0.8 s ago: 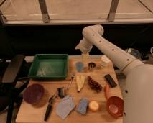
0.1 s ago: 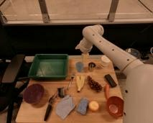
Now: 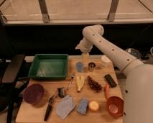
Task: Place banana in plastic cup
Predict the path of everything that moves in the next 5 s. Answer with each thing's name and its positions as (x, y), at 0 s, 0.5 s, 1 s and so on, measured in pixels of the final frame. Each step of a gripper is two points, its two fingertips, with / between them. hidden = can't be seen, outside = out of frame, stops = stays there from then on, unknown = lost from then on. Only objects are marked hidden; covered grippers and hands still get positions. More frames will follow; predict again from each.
yellow banana bunch: (80, 83) (80, 83) (80, 83) (80, 83) (80, 83) (80, 83) (80, 83) (80, 83) (80, 83) (80, 81) (82, 74)
robot's right gripper: (83, 62)/(76, 50) (83, 62)/(76, 50) (83, 62)/(76, 50) (83, 62)/(76, 50) (84, 65)/(75, 54) (84, 77)/(73, 67) (82, 87)/(71, 77) (82, 89)/(74, 78) (81, 89)/(76, 79) (79, 86)/(77, 80) (79, 79)/(79, 78)

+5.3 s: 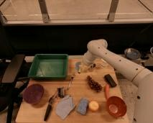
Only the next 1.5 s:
yellow banana bunch: (84, 67) (85, 56) (83, 59) (83, 61)
robot's right gripper: (82, 71)/(81, 70) (85, 61)/(82, 55) (85, 67)/(81, 55) (83, 68)/(78, 56)

